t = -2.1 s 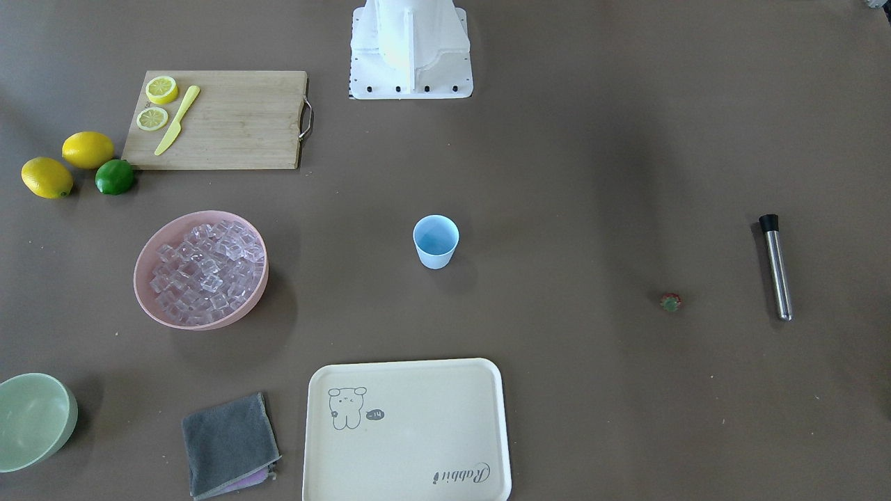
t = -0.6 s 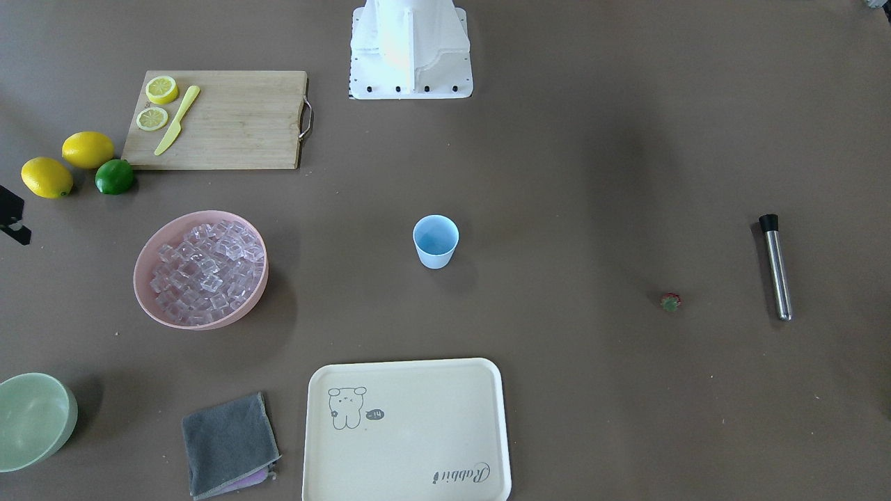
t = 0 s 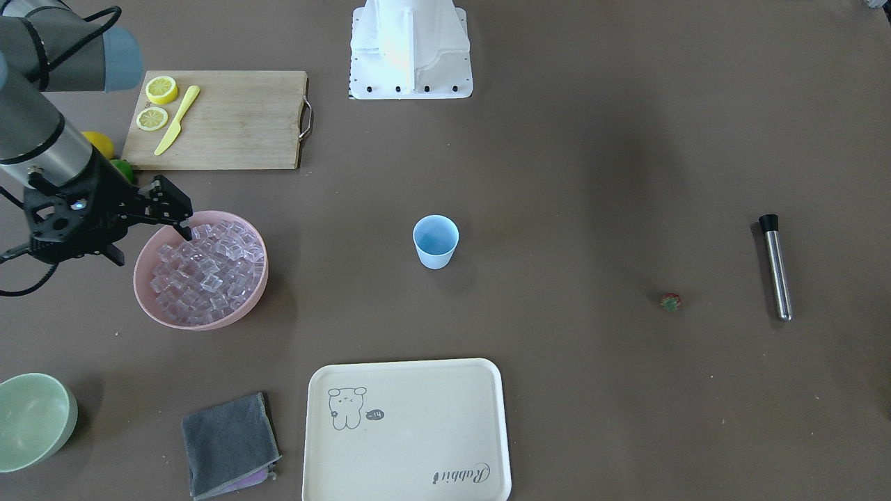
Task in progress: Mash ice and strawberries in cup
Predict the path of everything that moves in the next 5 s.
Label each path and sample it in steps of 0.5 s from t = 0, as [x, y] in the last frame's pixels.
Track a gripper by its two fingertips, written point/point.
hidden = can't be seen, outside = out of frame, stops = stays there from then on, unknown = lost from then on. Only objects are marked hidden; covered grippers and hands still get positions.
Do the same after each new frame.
clear ice cube: [207, 266] [207, 266] [207, 266] [207, 266] [207, 266] [209, 267] [210, 267] [209, 267] [210, 266] [213, 263] [260, 248]
robot's right gripper: [184, 236]/[122, 259] [233, 239]/[179, 263] [232, 260]/[181, 284] [226, 264]/[179, 286] [222, 263]/[176, 284] [227, 260]/[184, 278] [225, 258]/[189, 274] [223, 260]/[194, 273] [220, 263]/[199, 272] [219, 262]/[206, 268] [255, 248]/[241, 253]

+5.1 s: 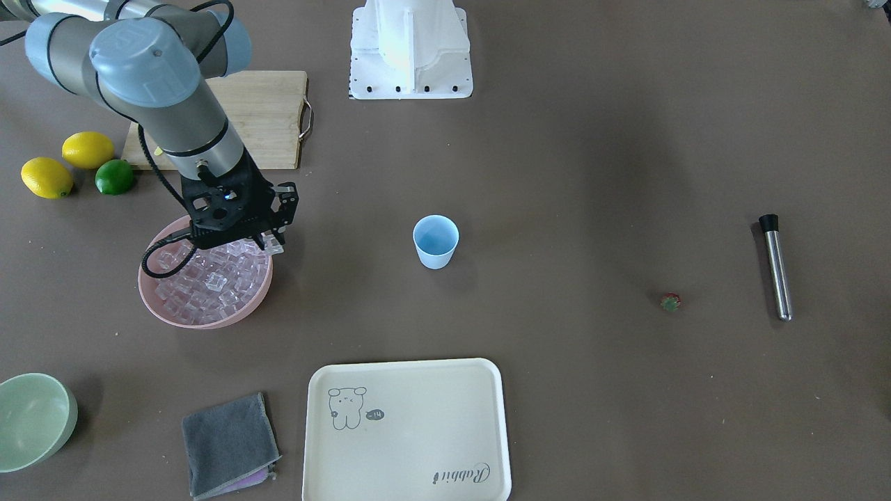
clear ice cube: [273, 244] [332, 238] [392, 232] [437, 230] [437, 238] [436, 245] stops
robot's right gripper: [279, 241]/[264, 246] [388, 222]/[373, 225] [444, 217]/[430, 219] [444, 237]/[431, 239] [444, 238]/[427, 241] [451, 235]/[412, 242] [387, 242]/[337, 252] [265, 241]/[214, 243] [210, 252]/[160, 242] [223, 247]/[176, 237] [247, 247]/[200, 239]

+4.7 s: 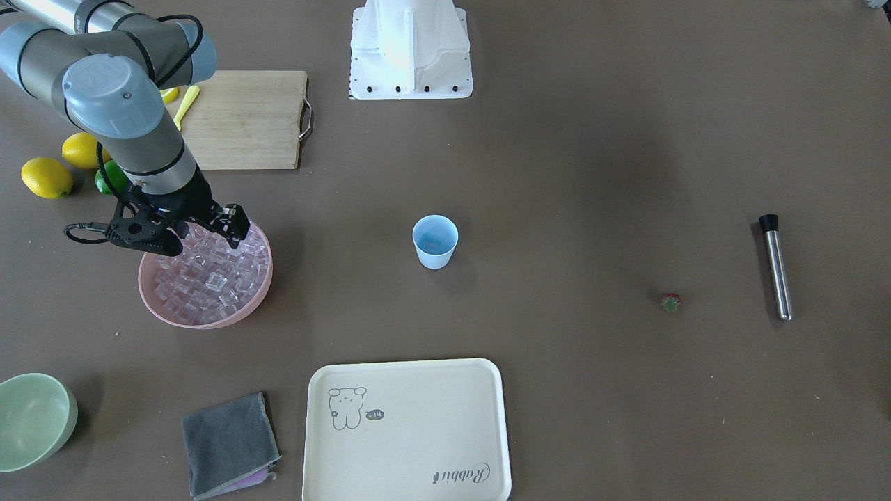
robot's right gripper: [234, 244]/[187, 235] [250, 248]/[205, 241] [246, 251]/[210, 246] [246, 252]/[211, 247] [248, 251]/[215, 246] [248, 250]/[223, 246] [249, 248]/[231, 245] [247, 247]/[229, 244] [249, 248]/[231, 245] stops

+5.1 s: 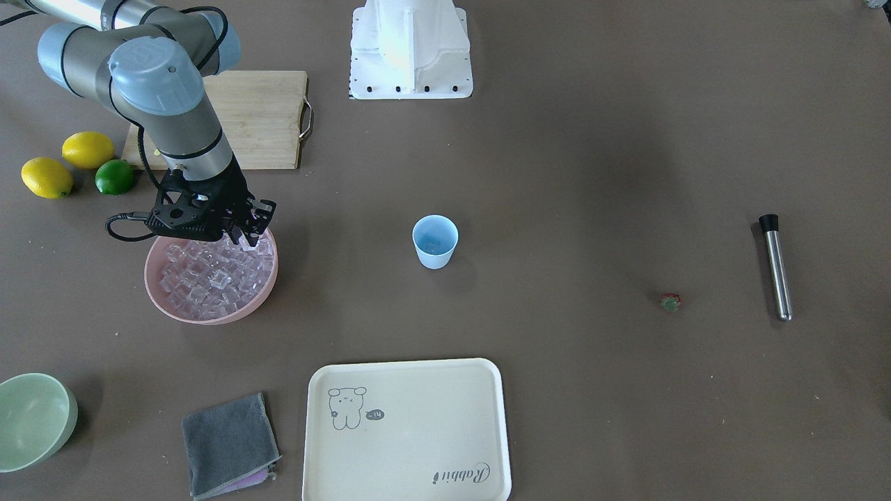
clear ice cube: [246, 242] [309, 245] [371, 248] [433, 250] [434, 239] [433, 228] [431, 219] [427, 224] [430, 236] [434, 246] [434, 246]
robot's right gripper: [253, 243]/[240, 241] [321, 229]/[307, 227] [423, 230]/[409, 227] [443, 249]/[429, 247] [441, 246]/[427, 244] [432, 227]/[419, 225] [436, 221]/[424, 219] [432, 229]/[419, 227] [434, 229]/[421, 227] [450, 230]/[417, 226] [435, 244]/[387, 239]

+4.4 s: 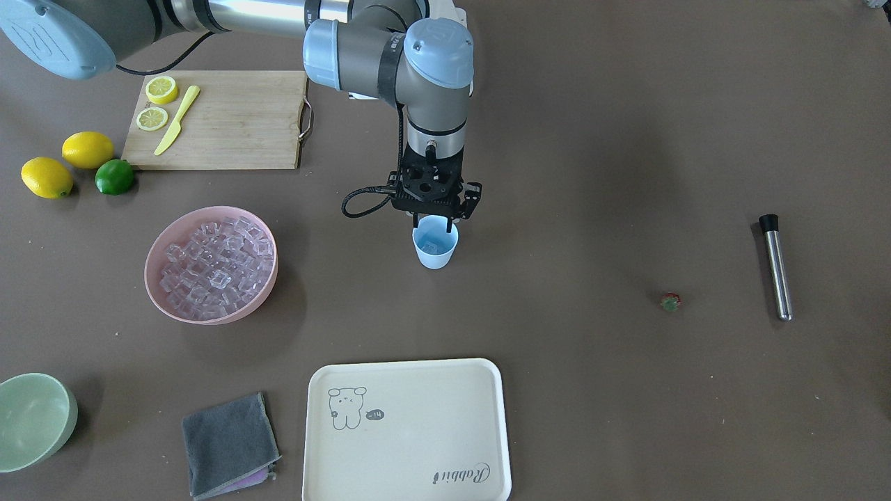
robot's right gripper: [446, 231]/[419, 227] [444, 241]/[396, 235] [339, 255]/[288, 254] [239, 259]/[188, 253] [212, 262]/[163, 255] [225, 266]/[180, 259] [239, 280]/[198, 276] [238, 281]/[201, 278] [235, 281]/[202, 279] [236, 279]/[209, 277] [233, 277]/[218, 276]

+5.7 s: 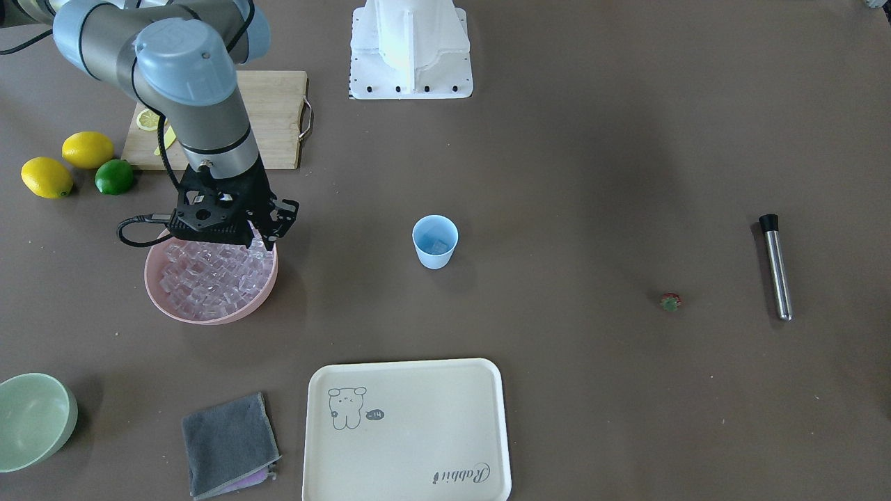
clear ice cube: [258, 245] [349, 236] [414, 231] [428, 235] [434, 234] [434, 231] hidden hidden hidden hidden [439, 245]
robot's left gripper: outside outside outside outside outside outside outside outside/[882, 225] [857, 242]/[807, 234] [766, 270]/[714, 262] [710, 291]/[658, 283]
robot's right gripper: [267, 248]/[250, 246] [360, 230]/[344, 228] [429, 231]/[413, 230] [437, 239]/[423, 238] [443, 229]/[429, 229] [441, 233]/[427, 233] [454, 238]/[413, 238] [443, 254]/[383, 254] [280, 286]/[206, 287] outside outside

